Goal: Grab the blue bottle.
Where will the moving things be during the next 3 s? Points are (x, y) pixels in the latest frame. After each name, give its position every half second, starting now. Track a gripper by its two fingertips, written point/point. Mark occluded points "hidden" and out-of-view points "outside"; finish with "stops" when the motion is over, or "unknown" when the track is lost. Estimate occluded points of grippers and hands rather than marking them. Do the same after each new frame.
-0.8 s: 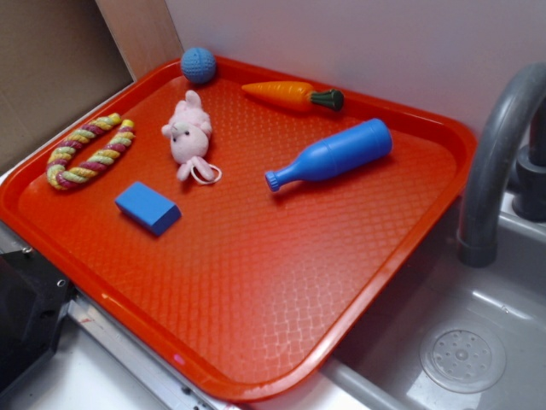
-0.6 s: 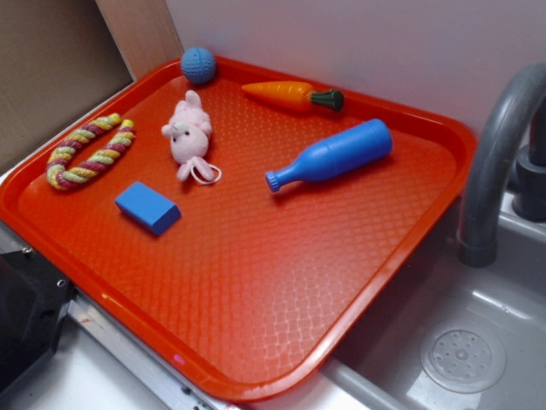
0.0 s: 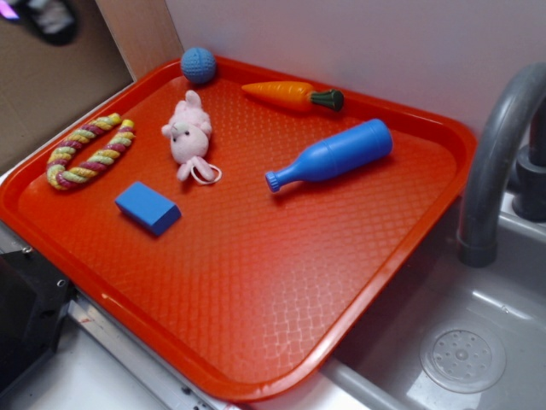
blue plastic bottle: (334, 155) (334, 155) (334, 154) (334, 154) (297, 119) (251, 76) (224, 50)
robot's right gripper: (45, 13)/(79, 29) (230, 41)/(271, 62) (319, 95)/(361, 125) (334, 147)/(371, 183) (343, 151)/(372, 181) (298, 125)/(330, 155) (187, 14)/(229, 28)

